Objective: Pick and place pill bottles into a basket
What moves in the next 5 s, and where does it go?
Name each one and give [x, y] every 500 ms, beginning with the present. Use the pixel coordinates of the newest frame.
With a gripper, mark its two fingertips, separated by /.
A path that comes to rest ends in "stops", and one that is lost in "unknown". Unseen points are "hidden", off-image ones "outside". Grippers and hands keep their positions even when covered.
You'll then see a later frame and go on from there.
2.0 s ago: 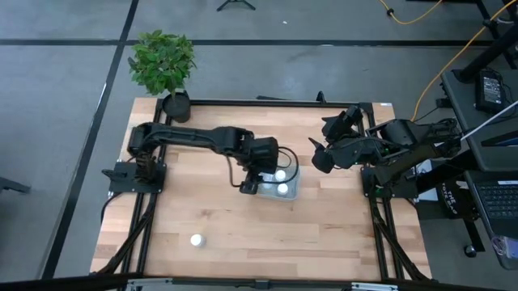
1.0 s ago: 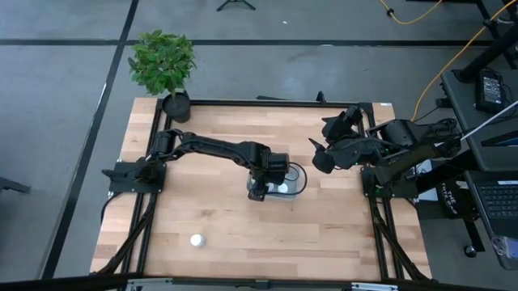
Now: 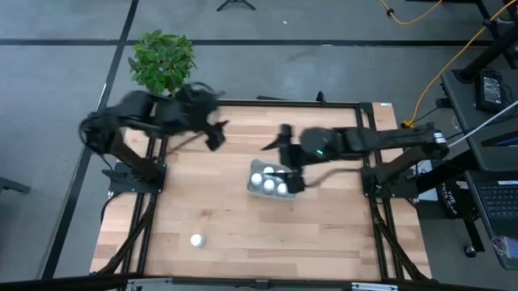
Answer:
white pill bottle: [197, 240] [197, 240] [197, 240] [197, 240] [197, 240] hidden hidden hidden hidden [241, 201] [262, 185]
robot's left gripper: [217, 105]/[229, 122] [194, 109]/[206, 126] [189, 175]/[192, 193] [184, 209]/[181, 229] [191, 227]/[191, 250] [202, 231]/[204, 250] [201, 238]/[202, 248] [197, 238]/[199, 254] [196, 242]/[197, 252] [214, 227]/[215, 237] [266, 175]/[266, 185]
robot's right gripper: [267, 174]/[264, 151] [231, 199]/[222, 180] [288, 145]/[289, 127] [328, 137]/[339, 123] [318, 160]/[325, 144] [318, 159]/[323, 143] [320, 158]/[326, 141] [320, 158]/[325, 141] [320, 157]/[325, 141] [321, 157]/[326, 140] [341, 146]/[348, 130]

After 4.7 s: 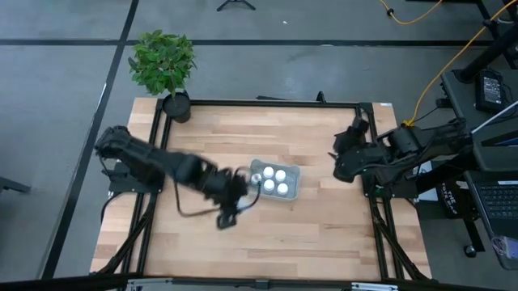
white pill bottle: [241, 201] [281, 170] hidden hidden hidden hidden hidden hidden hidden [285, 179] [285, 179]
robot's left gripper: [239, 202]/[240, 212] [281, 169]/[281, 178] [291, 172]/[290, 181] [289, 173]/[287, 181] [293, 167]/[291, 175] [290, 173]/[289, 181] [289, 174]/[287, 182] [285, 175]/[284, 183] [285, 174]/[283, 184] [288, 168]/[286, 179] [273, 159]/[273, 171]
robot's right gripper: [328, 154]/[334, 137] [346, 142]/[354, 126] [345, 142]/[354, 127] [339, 145]/[348, 130] [337, 146]/[346, 131] [337, 146]/[346, 131] [337, 146]/[345, 131] [337, 147]/[345, 131] [337, 147]/[345, 131] [338, 146]/[346, 131] [350, 142]/[358, 127]

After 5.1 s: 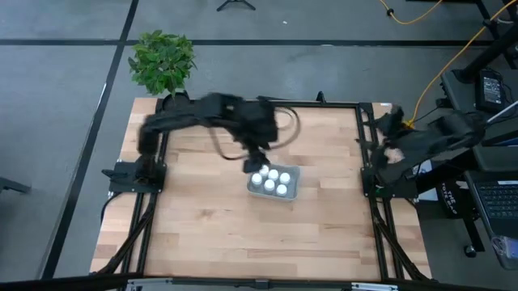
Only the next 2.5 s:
robot's left gripper: [270, 153]/[269, 165] [207, 90]/[215, 102] [190, 116]/[196, 124] [212, 151]/[215, 157] [210, 161]/[214, 164] [209, 154]/[208, 157]
robot's right gripper: [354, 141]/[362, 125] [379, 139]/[376, 124] [353, 163]/[350, 149] [332, 179]/[331, 166] [330, 183]/[329, 169] [330, 183]/[329, 169]

